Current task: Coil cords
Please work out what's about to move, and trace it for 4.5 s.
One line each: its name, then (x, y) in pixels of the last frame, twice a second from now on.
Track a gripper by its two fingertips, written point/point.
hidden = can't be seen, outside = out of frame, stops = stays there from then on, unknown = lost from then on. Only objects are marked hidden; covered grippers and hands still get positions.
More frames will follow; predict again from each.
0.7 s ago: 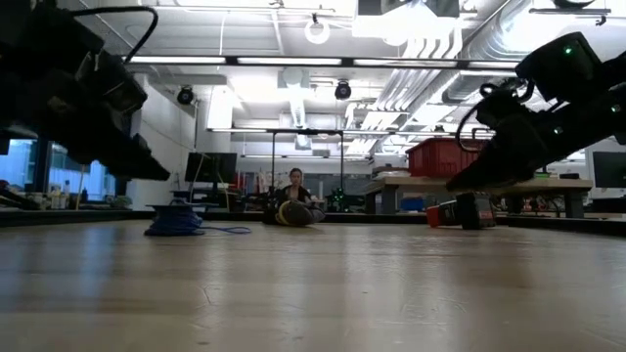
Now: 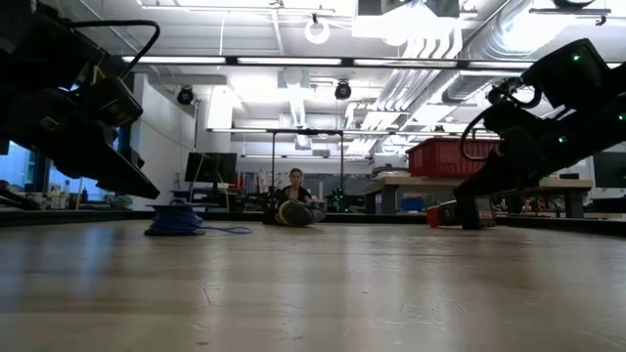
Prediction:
robot's left gripper: (158, 196)/(147, 190) (160, 174)/(148, 165) (164, 97)/(151, 81) (154, 110)/(140, 95) (161, 94)/(149, 78) stops
robot's right gripper: (452, 197)/(452, 197) (460, 194)/(460, 194) (470, 126)/(470, 126) (483, 75)/(483, 75) (483, 91)/(483, 91) (483, 96)/(483, 96) stops

